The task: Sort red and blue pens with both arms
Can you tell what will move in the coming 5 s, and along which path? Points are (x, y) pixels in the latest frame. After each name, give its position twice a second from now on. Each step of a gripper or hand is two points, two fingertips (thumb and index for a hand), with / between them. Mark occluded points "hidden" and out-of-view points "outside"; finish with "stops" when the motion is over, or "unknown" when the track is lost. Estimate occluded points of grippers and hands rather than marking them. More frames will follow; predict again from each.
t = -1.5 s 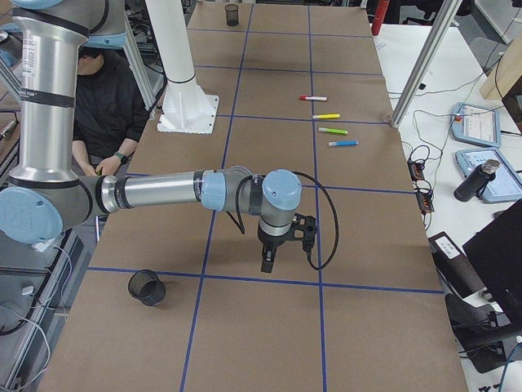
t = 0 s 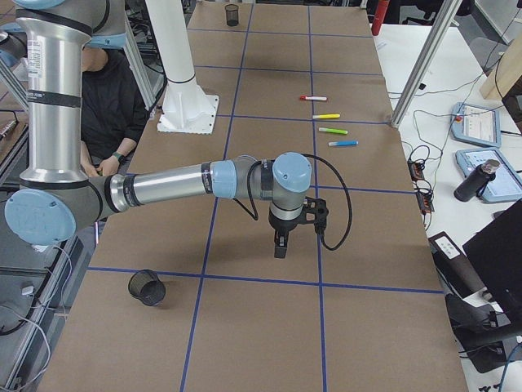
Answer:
hand on the right: (97, 171)/(103, 178) (107, 165)/(111, 174) (117, 157)/(120, 166) outside outside outside outside outside outside outside outside
robot's left gripper: outside (315, 5)/(311, 13) (322, 29)/(317, 37) (323, 56)/(321, 64) (322, 81)/(321, 91) (315, 91)/(314, 101) (312, 91)/(311, 101) (308, 93)/(307, 103) (307, 95)/(306, 103) stops
robot's right gripper: (281, 226)/(279, 254) (297, 206)/(300, 231) (307, 189)/(314, 211) (305, 183)/(312, 206) (305, 179)/(311, 202) stops

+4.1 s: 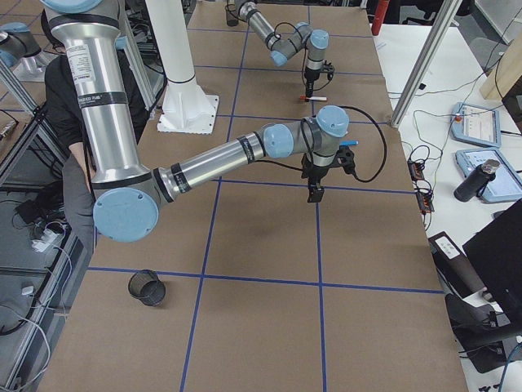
red and white pen: (313, 98) (313, 96) (312, 95) (317, 79) (322, 62) (324, 57) (325, 53) stops
robot's left gripper: (307, 95)/(306, 103) (307, 96)/(306, 102) (305, 96)/(305, 98) (310, 81)/(310, 83) (314, 63)/(314, 65) (318, 55)/(318, 57) stops
robot's right gripper: (304, 179)/(310, 201) (304, 179)/(310, 201) (304, 178)/(310, 201) (306, 173)/(312, 195) (312, 150)/(318, 170) (323, 139)/(326, 154) (326, 140)/(327, 156) (322, 136)/(322, 153) (322, 135)/(321, 151) (327, 137)/(329, 152) (331, 139)/(334, 153)

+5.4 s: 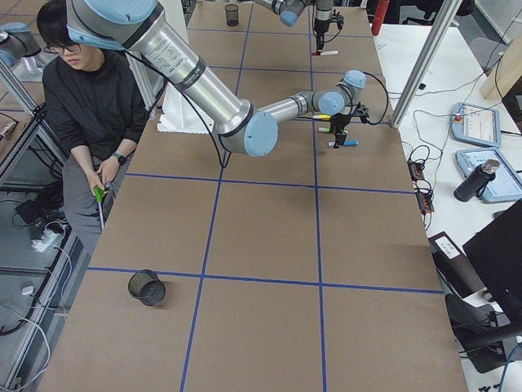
red and white pen: (325, 53) (325, 53) (325, 53) (325, 53) (325, 53) (325, 52) (325, 52) (323, 46) (319, 39) hidden hidden
blue pen: (343, 144) (343, 144) (343, 144) (343, 144) (343, 144) (346, 140) (348, 136) (340, 152) (328, 175) (295, 204) (259, 234)
robot's left gripper: (317, 55)/(317, 56) (317, 55)/(317, 56) (317, 54)/(318, 56) (317, 54)/(318, 56) (317, 54)/(318, 56) (317, 54)/(318, 56) (318, 54)/(318, 55) (320, 50)/(320, 52) (313, 41)/(313, 42) (300, 19)/(300, 20) (283, 1)/(283, 3)
robot's right gripper: (331, 134)/(335, 148) (333, 136)/(338, 149) (333, 139)/(337, 150) (333, 141)/(336, 150) (334, 144)/(336, 148) (334, 144)/(335, 147) (339, 137)/(340, 139) (334, 148)/(335, 150) (317, 177)/(318, 180) (287, 200)/(288, 203) (247, 236)/(247, 241)

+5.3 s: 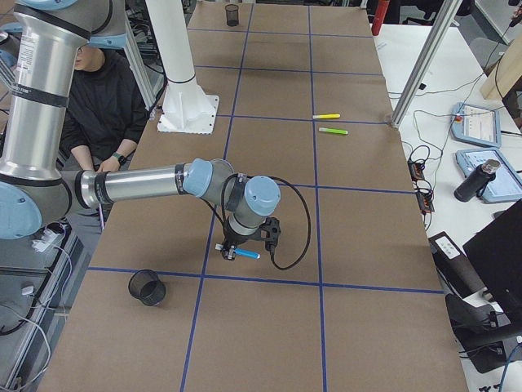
blue pen: (238, 252) (227, 252) (226, 251) (227, 249) (228, 247) (229, 246) (230, 244) (226, 245) (219, 247) (193, 251) (166, 257)
robot's left gripper: outside outside outside outside outside outside (223, 1)/(225, 1) (224, 0)/(230, 2) outside outside outside
robot's right gripper: (226, 246)/(225, 250) (215, 246)/(213, 251) (212, 240)/(210, 245) (213, 240)/(211, 244) (215, 239)/(213, 244) (218, 237)/(217, 242) (219, 237)/(217, 242) (219, 237)/(217, 242) (210, 238)/(208, 243) (182, 236)/(178, 240) (157, 246)/(153, 250)

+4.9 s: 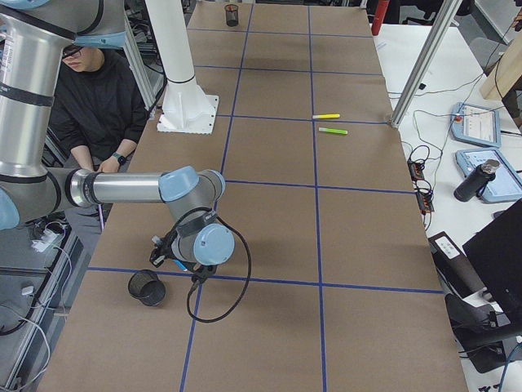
blue pen: (170, 255) (151, 264) (134, 273) (140, 281) (145, 287) stops
hand on the left: (103, 188)/(99, 195) (103, 187)/(99, 194) (102, 187)/(98, 193) (99, 185)/(96, 192) (98, 183)/(95, 190) (102, 180)/(99, 186) stops
robot's right gripper: (163, 241)/(159, 246) (141, 257)/(137, 262) (128, 260)/(123, 264) (128, 257)/(123, 261) (145, 256)/(127, 271) (194, 275)/(176, 303) (230, 278)/(220, 310) (262, 254)/(254, 286) (271, 247)/(261, 277) (263, 254)/(253, 283) (262, 262)/(255, 292)

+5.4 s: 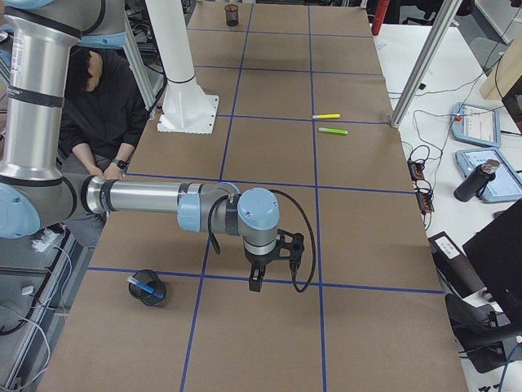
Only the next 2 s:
robot's right gripper: (264, 256)/(258, 285) (269, 248)/(263, 276) (267, 247)/(261, 276) stops

